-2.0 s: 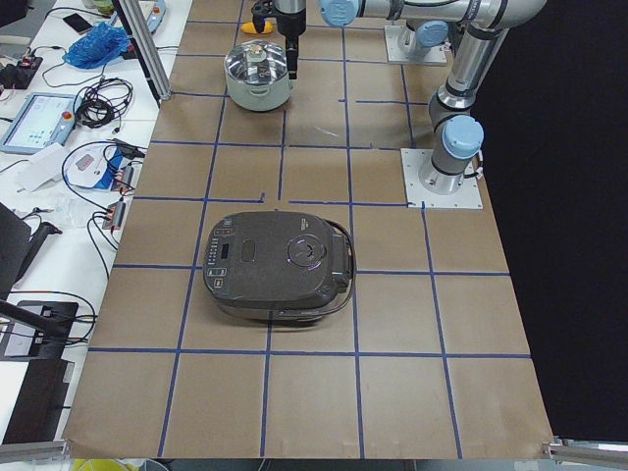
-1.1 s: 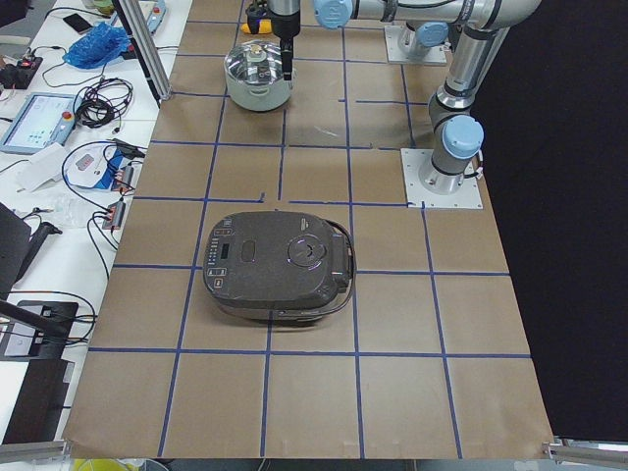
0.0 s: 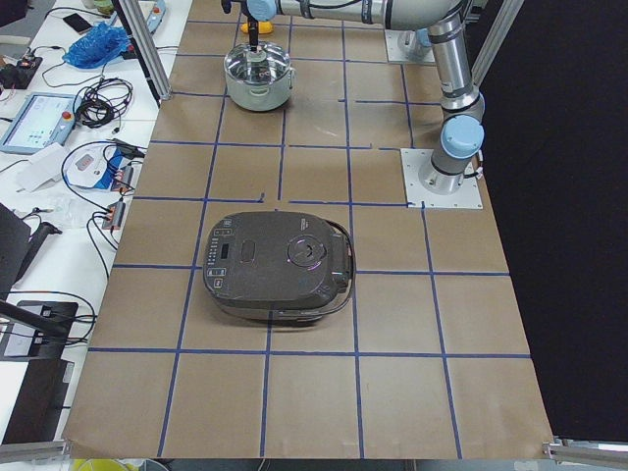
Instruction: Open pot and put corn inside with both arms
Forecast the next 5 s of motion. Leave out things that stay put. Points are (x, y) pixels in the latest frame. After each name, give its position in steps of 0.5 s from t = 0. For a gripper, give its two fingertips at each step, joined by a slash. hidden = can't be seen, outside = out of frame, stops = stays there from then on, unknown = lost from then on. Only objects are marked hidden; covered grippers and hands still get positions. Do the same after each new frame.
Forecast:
glass pot lid: (257, 62) (257, 62) (257, 62) (256, 57) (252, 64) (244, 101) (236, 138) (232, 167) (235, 172) stops
right gripper: (253, 52)/(253, 45) (255, 55)/(255, 49) (257, 57)/(257, 52) (257, 54)/(257, 49) (253, 61)/(253, 56) (244, 98)/(244, 92) (235, 135)/(236, 129) (229, 162)/(230, 156) (234, 158)/(235, 150) (256, 128)/(256, 120) (278, 97)/(278, 89)

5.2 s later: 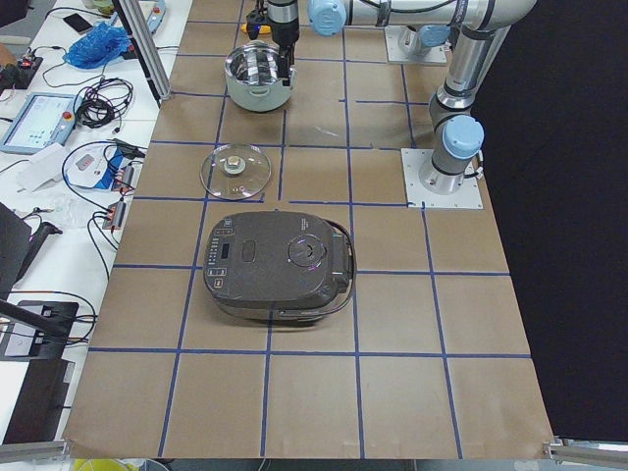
yellow corn cob: (257, 27) (257, 27) (257, 27) (257, 27) (257, 27) (255, 27) (253, 27) (252, 34) (253, 61) (254, 70) (256, 76)
right gripper: (286, 86)/(286, 79) (287, 85)/(287, 77) (288, 83)/(288, 76) (288, 82)/(288, 76) (288, 82)/(288, 75) (289, 81)/(289, 74) (290, 80)/(290, 73) (290, 80)/(290, 73) (290, 80)/(290, 73) (284, 88)/(284, 81) (277, 97)/(277, 89)
left gripper: outside outside outside outside (257, 32)/(257, 25) (256, 32)/(256, 25) (254, 31)/(254, 25) (253, 38)/(253, 32) (254, 66)/(254, 60) (255, 73)/(255, 66) (256, 77)/(256, 70)

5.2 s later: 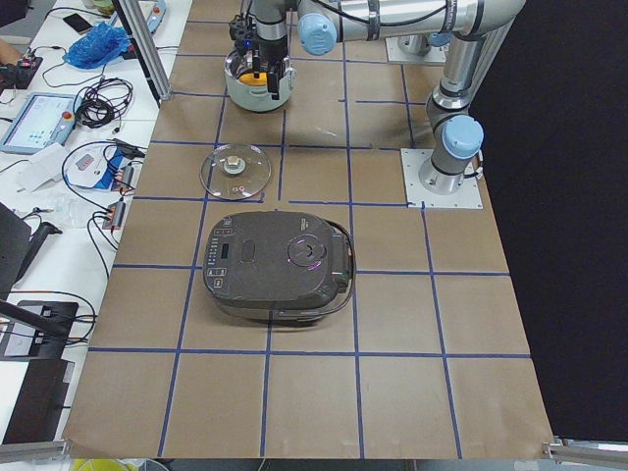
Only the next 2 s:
right gripper: (275, 100)/(275, 92) (253, 113)/(253, 105) (263, 103)/(263, 96) (277, 90)/(277, 83) (286, 81)/(286, 75)
left gripper: (256, 79)/(256, 72) (255, 56)/(255, 49) outside outside outside

